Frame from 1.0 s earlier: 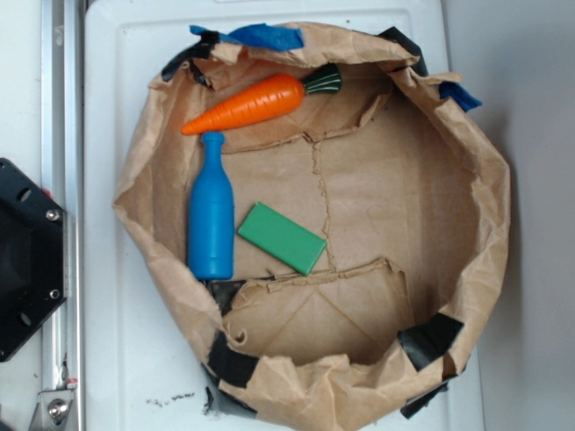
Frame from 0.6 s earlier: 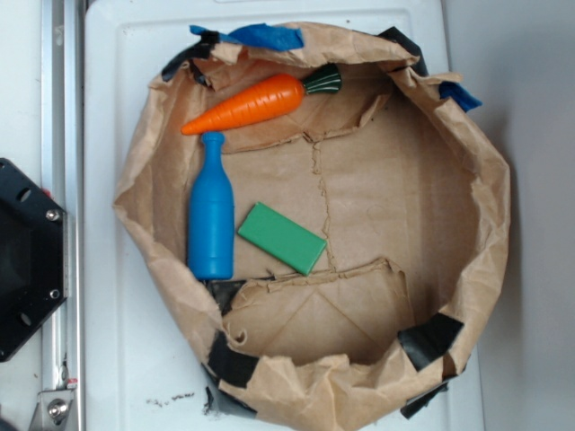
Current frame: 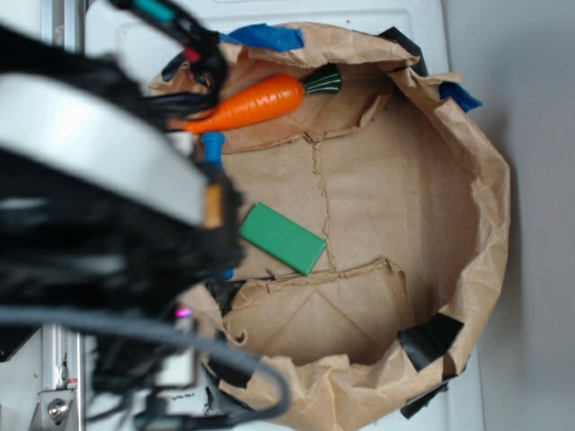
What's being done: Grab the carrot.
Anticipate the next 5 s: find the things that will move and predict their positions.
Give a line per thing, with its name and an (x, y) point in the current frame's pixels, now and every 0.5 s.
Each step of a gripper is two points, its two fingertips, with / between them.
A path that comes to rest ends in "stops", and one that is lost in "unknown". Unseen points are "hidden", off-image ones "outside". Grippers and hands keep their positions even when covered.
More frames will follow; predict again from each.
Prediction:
orange toy carrot: (261, 101) hidden hidden hidden hidden hidden (261, 101) hidden hidden hidden (274, 114)
robot's right gripper: (184, 186)/(184, 315) (300, 144)/(319, 244) (289, 107)/(319, 191) (278, 81)/(310, 162) (265, 61)/(302, 140) (268, 74)/(308, 149) (278, 125)/(319, 202) (284, 119)/(320, 194) (267, 84)/(306, 159) (270, 58)/(309, 135) (267, 67)/(295, 140)

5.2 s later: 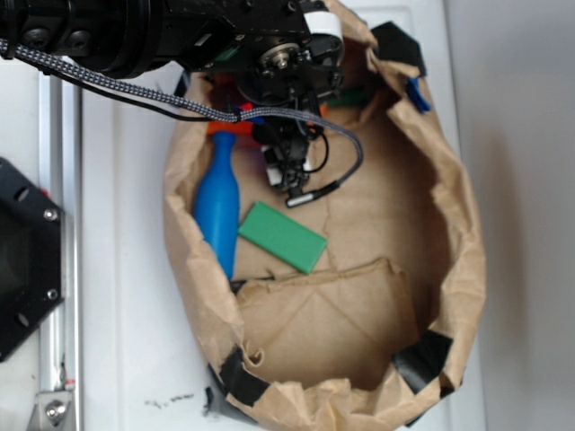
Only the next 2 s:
orange toy carrot: (274, 114) (274, 113) (273, 123) (273, 130) (272, 135)
blue plastic bottle: (216, 215) (217, 215) (216, 216) (208, 220) (204, 222)
robot's right gripper: (263, 74)/(289, 145) (257, 77)/(279, 148) (255, 86)/(272, 137) (253, 87)/(270, 135) (291, 147)/(314, 207)

